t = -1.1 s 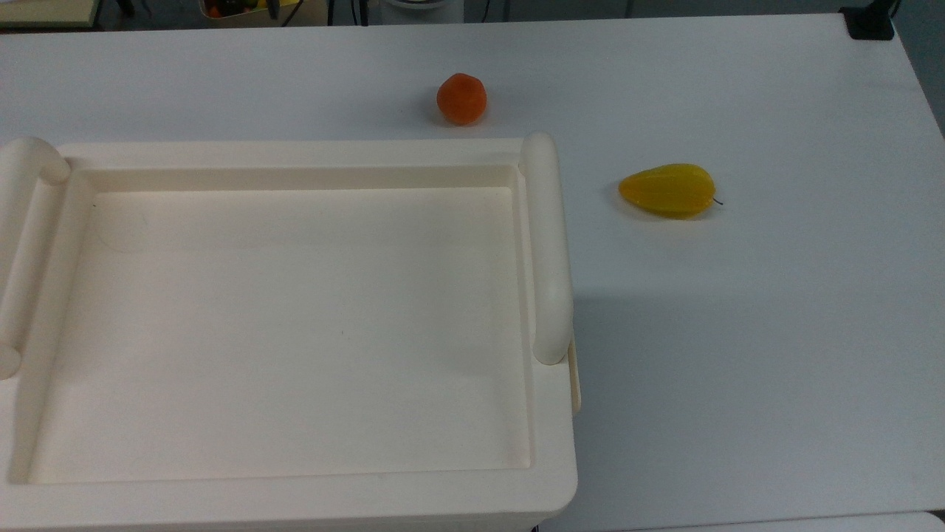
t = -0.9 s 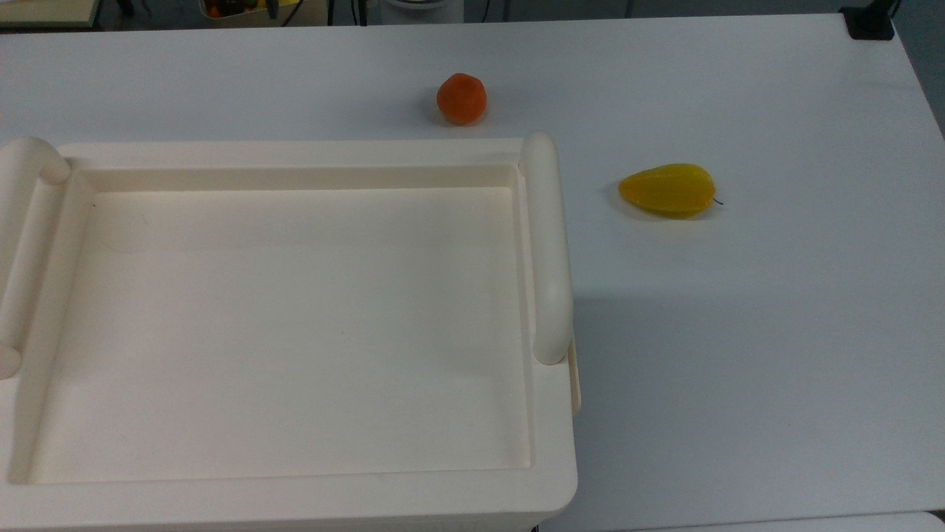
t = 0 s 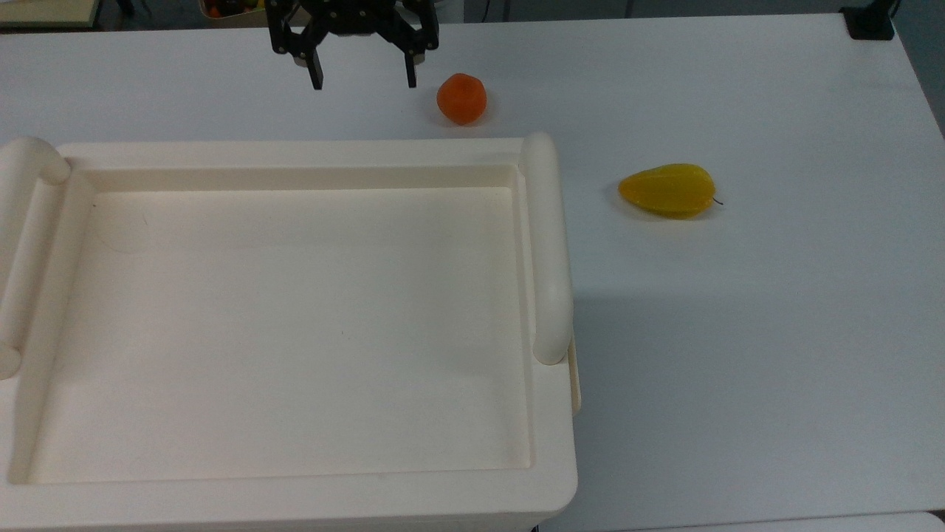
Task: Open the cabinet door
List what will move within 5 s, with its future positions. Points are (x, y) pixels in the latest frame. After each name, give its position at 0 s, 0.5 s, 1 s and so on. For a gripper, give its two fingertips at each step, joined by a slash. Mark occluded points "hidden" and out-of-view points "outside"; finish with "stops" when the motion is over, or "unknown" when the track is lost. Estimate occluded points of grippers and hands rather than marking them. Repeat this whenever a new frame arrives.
gripper: (326, 86)/(410, 84) (373, 160)/(462, 157) (399, 199)/(490, 197) (428, 208)/(488, 206) (453, 213)/(474, 212) (451, 216)/(477, 216) (451, 219)/(480, 219) (459, 219)/(473, 219) (457, 205)/(471, 205) (429, 183)/(469, 184) (372, 85)/(470, 89)

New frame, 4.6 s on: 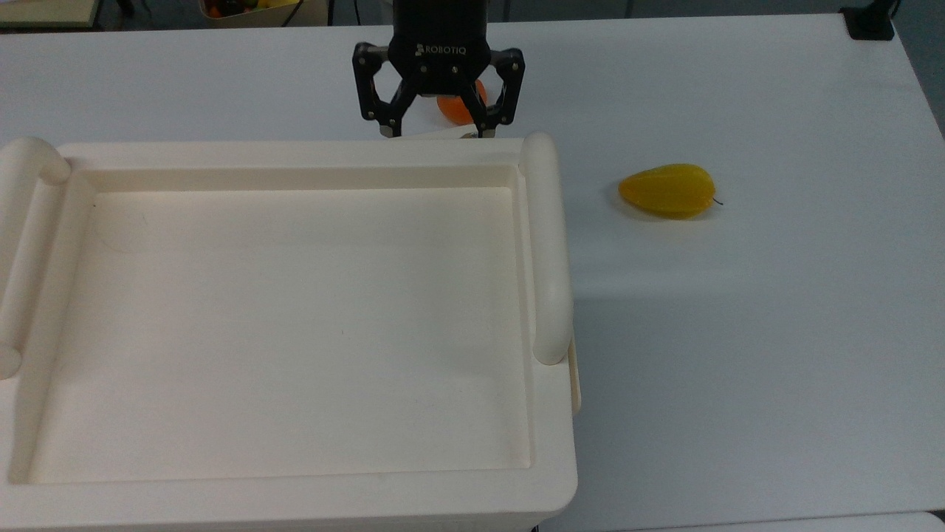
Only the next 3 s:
cream cabinet door: (323, 189) (322, 181) (321, 177) (317, 169) (296, 144) (255, 114) (197, 93)
gripper: (408, 164)/(472, 166) (367, 56)/(471, 60) (412, 67)/(524, 65) (435, 153)/(540, 151) (398, 100)/(498, 102) (320, 31)/(415, 36) (332, 39)/(419, 43)

